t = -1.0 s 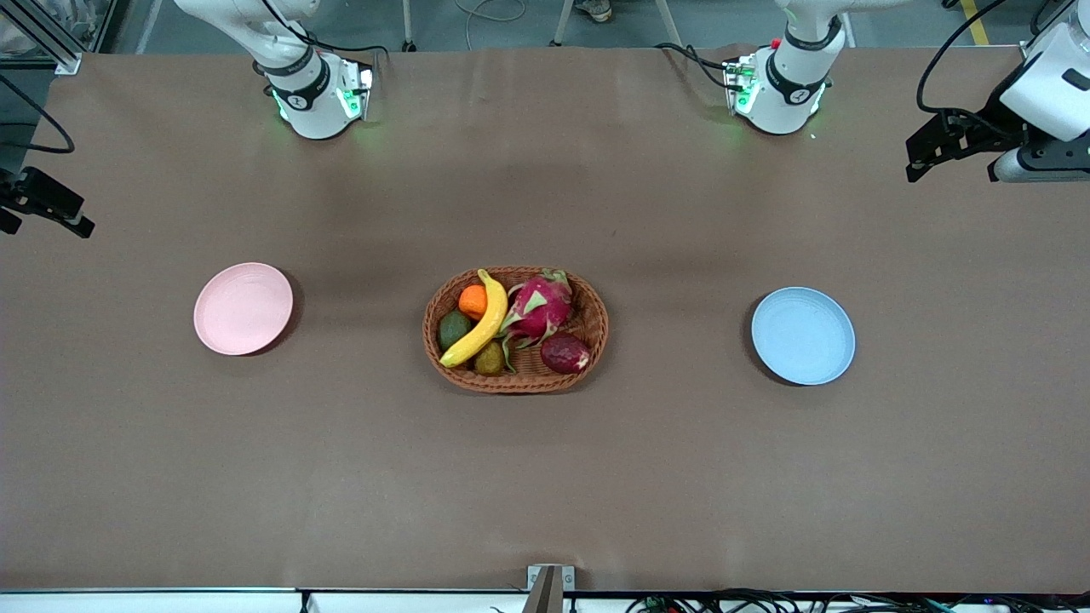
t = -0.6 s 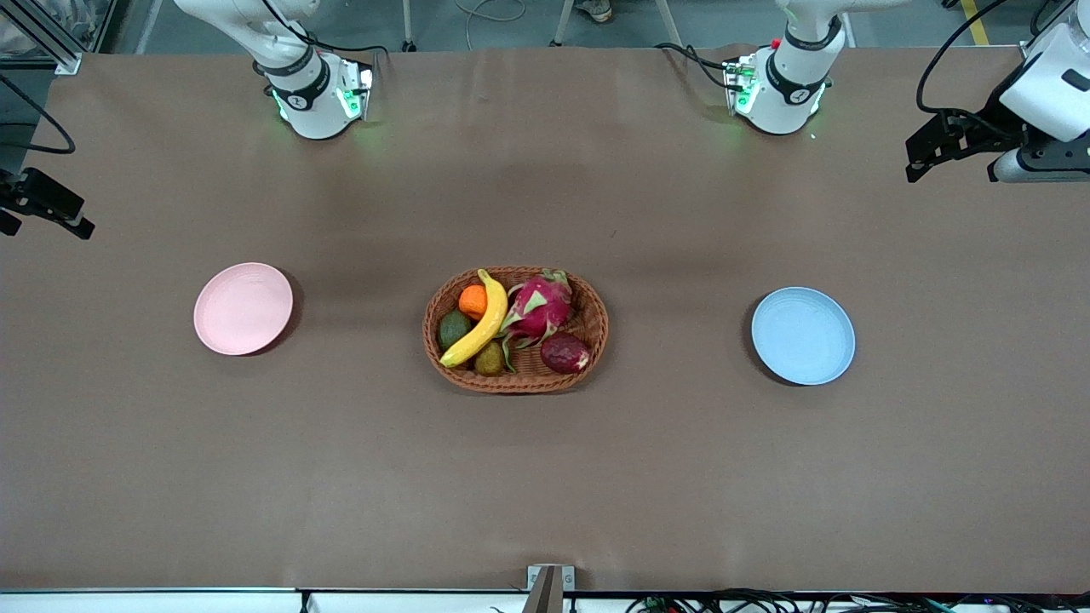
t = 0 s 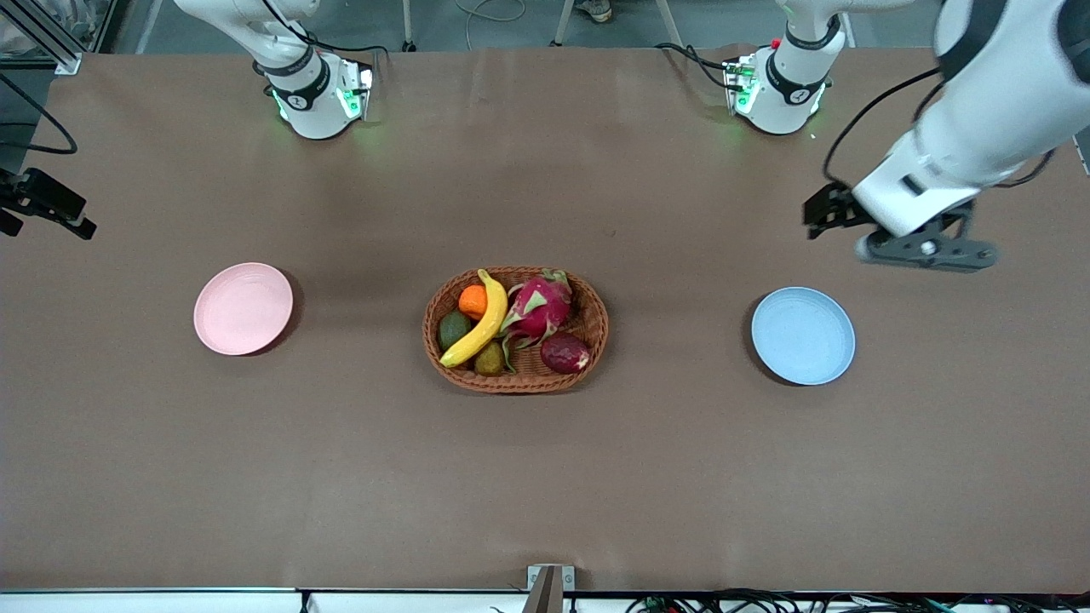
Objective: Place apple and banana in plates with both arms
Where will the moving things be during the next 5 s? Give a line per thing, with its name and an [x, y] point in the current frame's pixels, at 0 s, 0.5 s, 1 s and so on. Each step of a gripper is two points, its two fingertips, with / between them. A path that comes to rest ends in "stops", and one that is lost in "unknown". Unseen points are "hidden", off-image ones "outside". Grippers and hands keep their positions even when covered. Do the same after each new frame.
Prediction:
dark red apple: [564, 352] [564, 352] [564, 352] [564, 352] [564, 352] [569, 354] [586, 359] [632, 357] [707, 349] [782, 341] [814, 335]
robot's left gripper: [818, 232]/[886, 239] [682, 284]/[740, 277] [588, 320]/[635, 303] [553, 340]/[592, 318] [546, 352]/[583, 329] [543, 357]/[574, 338] [543, 361]/[572, 343] [647, 367]/[680, 346] [760, 361]/[796, 344] [803, 345]/[837, 328] [796, 341]/[827, 324]
robot's right gripper: [21, 230]/[90, 234] [40, 243]/[107, 245] [99, 279]/[162, 278] [254, 314]/[310, 316] [393, 315]/[440, 329] [444, 316]/[479, 340] [455, 322]/[484, 347] [461, 321]/[488, 346] [467, 328]/[486, 346] [468, 330]/[487, 347] [474, 339]/[488, 352]

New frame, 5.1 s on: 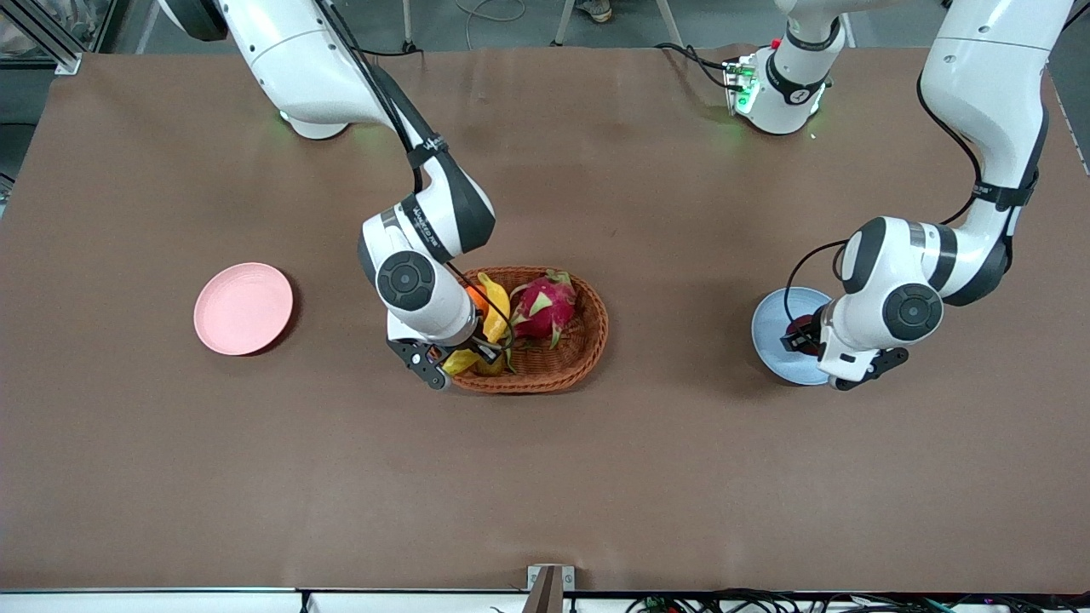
yellow banana: [484, 325] [389, 325] [263, 318] [244, 309] [232, 303] [241, 304] stops
dark red apple: [809, 334] [813, 344] [819, 356] stops
robot's left gripper: [791, 339]/[822, 323] [776, 340]/[817, 320] [807, 350]/[856, 328] [885, 311]/[954, 300] [908, 240]/[984, 232] [899, 191]/[973, 190] [898, 175]/[972, 173] [904, 177]/[979, 174] stops
robot's right gripper: [473, 338]/[487, 350] [379, 336]/[397, 345] [260, 328]/[279, 331] [216, 314]/[234, 315] [226, 318]/[244, 318] [234, 315]/[252, 316] [197, 317]/[240, 318] [64, 286]/[123, 291] [3, 273]/[72, 279] outside/[66, 266] [16, 234]/[85, 239]

